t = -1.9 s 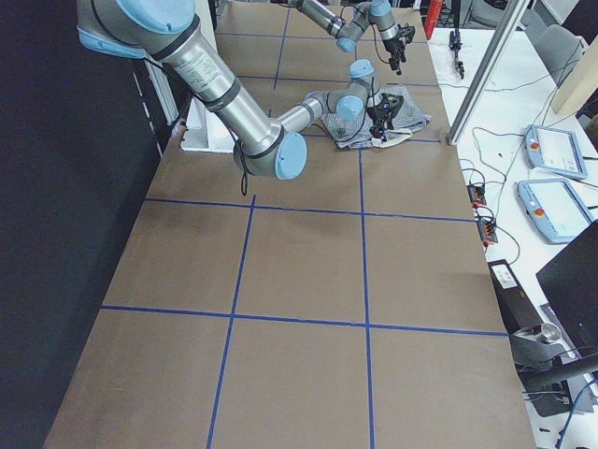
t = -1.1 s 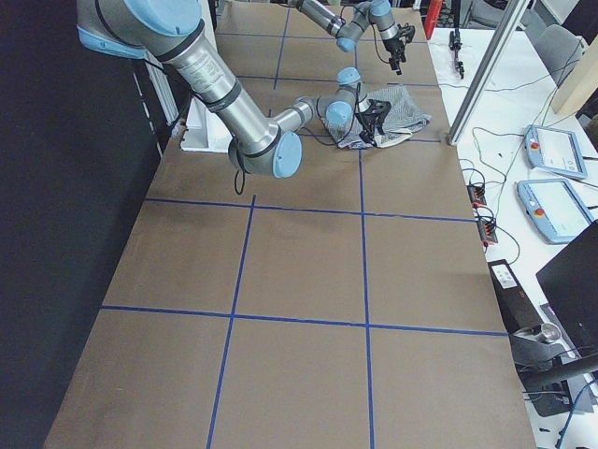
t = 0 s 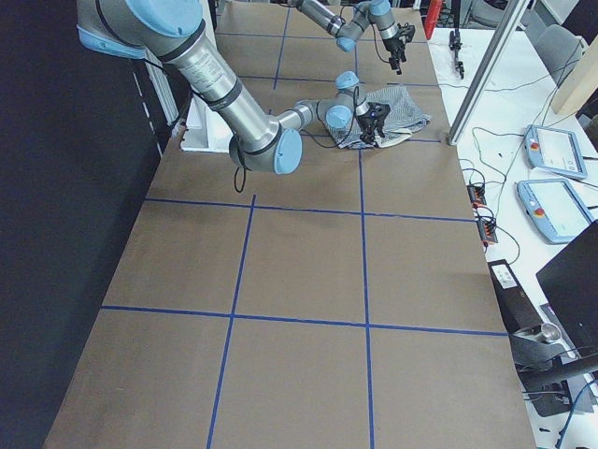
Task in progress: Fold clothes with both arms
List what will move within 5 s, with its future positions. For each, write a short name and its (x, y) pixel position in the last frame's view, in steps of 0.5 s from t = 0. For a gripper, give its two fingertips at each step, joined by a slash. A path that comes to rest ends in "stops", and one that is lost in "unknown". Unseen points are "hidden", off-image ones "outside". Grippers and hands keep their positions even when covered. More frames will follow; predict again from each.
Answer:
striped shirt: (377, 119) (377, 122) (376, 125) (371, 130) (365, 136) stops
robot's left gripper: (404, 64)/(399, 76) (404, 64)/(399, 76) (403, 63)/(398, 75) (402, 63)/(397, 75) (400, 64)/(395, 75) (379, 77)/(375, 85) (339, 98)/(337, 103) (321, 110)/(322, 114) (315, 110)/(316, 114) (309, 113)/(309, 117) (308, 113)/(309, 118)
robot's right gripper: (382, 138)/(377, 147) (381, 140)/(378, 145) (374, 145)/(373, 146) (349, 158)/(348, 159) (344, 161)/(342, 165) (334, 152)/(329, 169) (325, 138)/(318, 157) stops

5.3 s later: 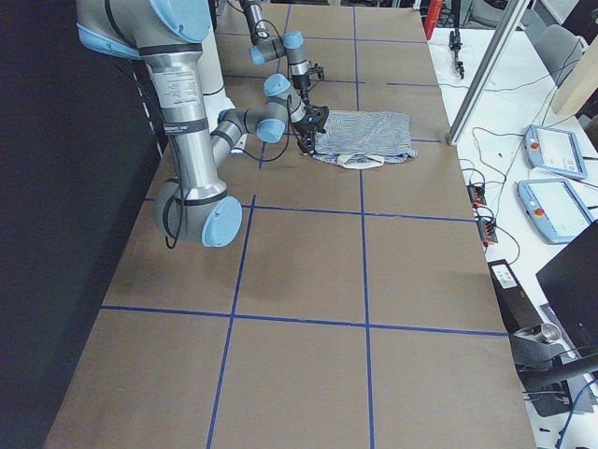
striped shirt: (363, 138) (362, 138) (362, 138) (362, 138) (362, 138) (362, 138) (362, 138) (362, 137) (357, 136) (337, 134) (323, 133)
robot's left gripper: (308, 114)/(309, 117) (308, 116)/(308, 116) (308, 116)/(308, 116) (308, 116)/(308, 116) (308, 116)/(308, 116) (308, 115)/(308, 116) (308, 115)/(308, 116) (308, 115)/(308, 116) (307, 111)/(307, 111) (294, 83)/(294, 83) (290, 76)/(290, 76)
robot's right gripper: (324, 134)/(316, 154) (323, 135)/(315, 155) (321, 135)/(312, 151) (320, 142)/(312, 154) (320, 145)/(310, 158) (318, 148)/(308, 159) (317, 147)/(310, 157) (314, 151)/(314, 152) (314, 146)/(314, 146) (299, 120)/(299, 120) (296, 117)/(295, 117)

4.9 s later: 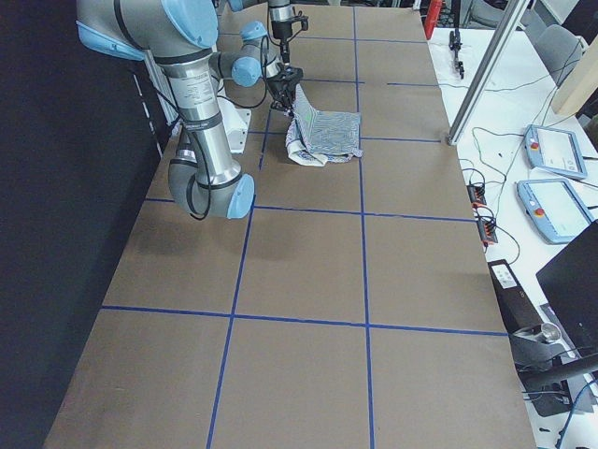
striped shirt: (321, 132) (326, 135) (330, 137) (332, 137) (334, 136) (334, 136) (334, 135) (335, 135) stops
robot's left gripper: (288, 73)/(288, 73) (307, 81)/(307, 81) (334, 89)/(334, 89) (350, 101)/(350, 101) (353, 107)/(353, 107) (355, 102)/(355, 108) (363, 88)/(359, 97) stops
robot's right gripper: (293, 115)/(293, 116) (315, 121)/(315, 121) (340, 131)/(339, 132) (354, 141)/(353, 141) (355, 145)/(354, 146) (357, 139)/(352, 146) (352, 124)/(344, 140) (342, 128)/(338, 143) (343, 134)/(340, 148) (363, 140)/(359, 152) (388, 150)/(385, 162)

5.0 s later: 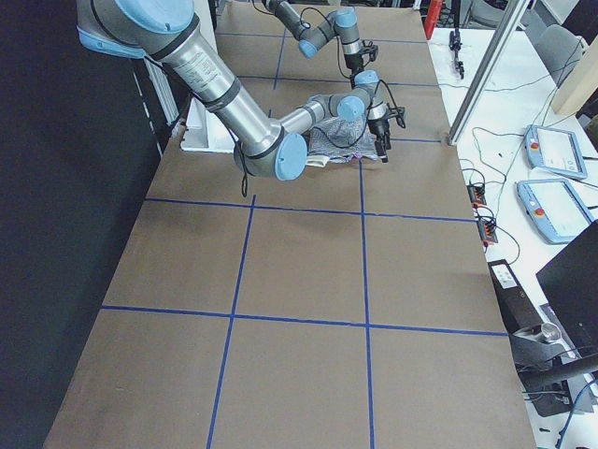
robot's left gripper: (362, 88)/(358, 97) (355, 97)/(352, 107) (349, 104)/(346, 116) (353, 108)/(351, 120) (365, 99)/(364, 112) (379, 84)/(376, 96) (381, 81)/(377, 92) (381, 81)/(377, 93) (381, 81)/(377, 93) (381, 81)/(377, 92) (378, 76)/(373, 86)
robot's right gripper: (388, 150)/(385, 162) (392, 143)/(389, 157) (391, 144)/(388, 157) (390, 144)/(387, 158) (389, 143)/(386, 157) (369, 130)/(365, 145) (337, 131)/(333, 145) (323, 142)/(319, 156) (317, 146)/(313, 159) (320, 139)/(317, 154) (337, 130)/(334, 146)

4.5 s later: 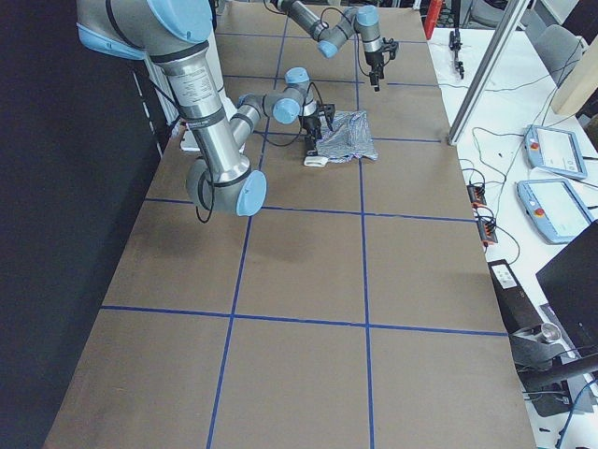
robot's left gripper: (381, 81)/(377, 92) (379, 77)/(374, 87) (369, 58)/(363, 69) (370, 20)/(362, 31) outside/(354, 7) outside/(342, 5) outside/(336, 4) stops
robot's right gripper: (319, 140)/(316, 155) (335, 130)/(332, 146) (349, 156)/(349, 176) (342, 223)/(350, 247) (318, 272)/(322, 302) (309, 291)/(310, 323) stops

